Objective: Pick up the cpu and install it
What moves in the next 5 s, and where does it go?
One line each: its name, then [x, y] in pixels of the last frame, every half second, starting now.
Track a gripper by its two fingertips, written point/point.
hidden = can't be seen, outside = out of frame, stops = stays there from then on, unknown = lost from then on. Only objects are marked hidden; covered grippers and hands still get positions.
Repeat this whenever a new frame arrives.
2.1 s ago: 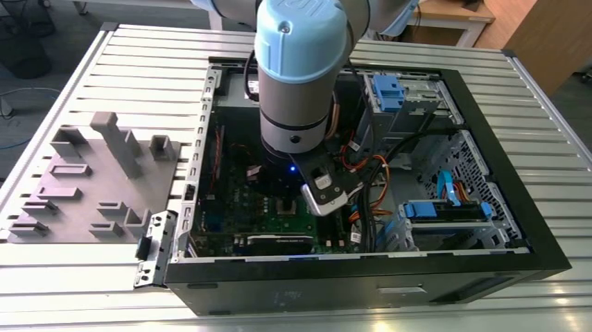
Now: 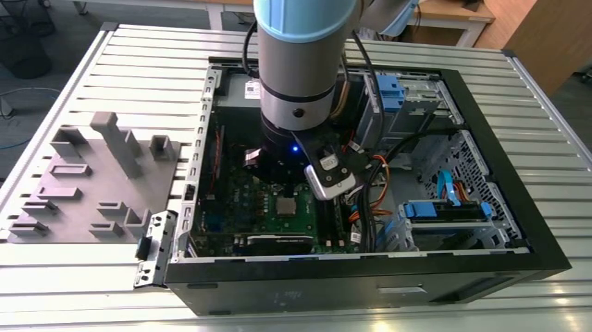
gripper: [293, 197]/[293, 197] [293, 196]/[293, 196] [293, 196]/[293, 196] [296, 197]/[296, 197] [299, 197]/[298, 197] [301, 197]/[300, 197] [303, 196]/[302, 196] stops

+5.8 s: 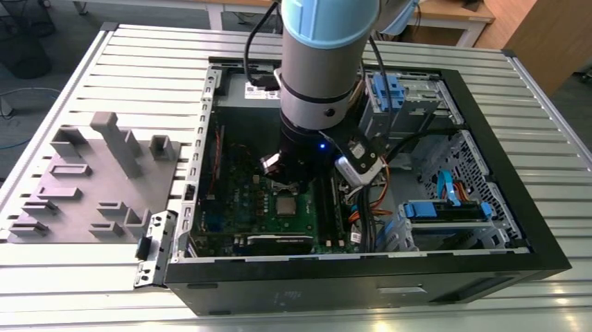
gripper: [305, 192]/[305, 192] [305, 192]/[304, 192] [305, 192]/[304, 192] [305, 190]/[304, 190] [307, 185]/[306, 185] [313, 184]/[312, 184] [314, 184]/[313, 184] [316, 182]/[316, 183] [316, 177]/[316, 177] stops

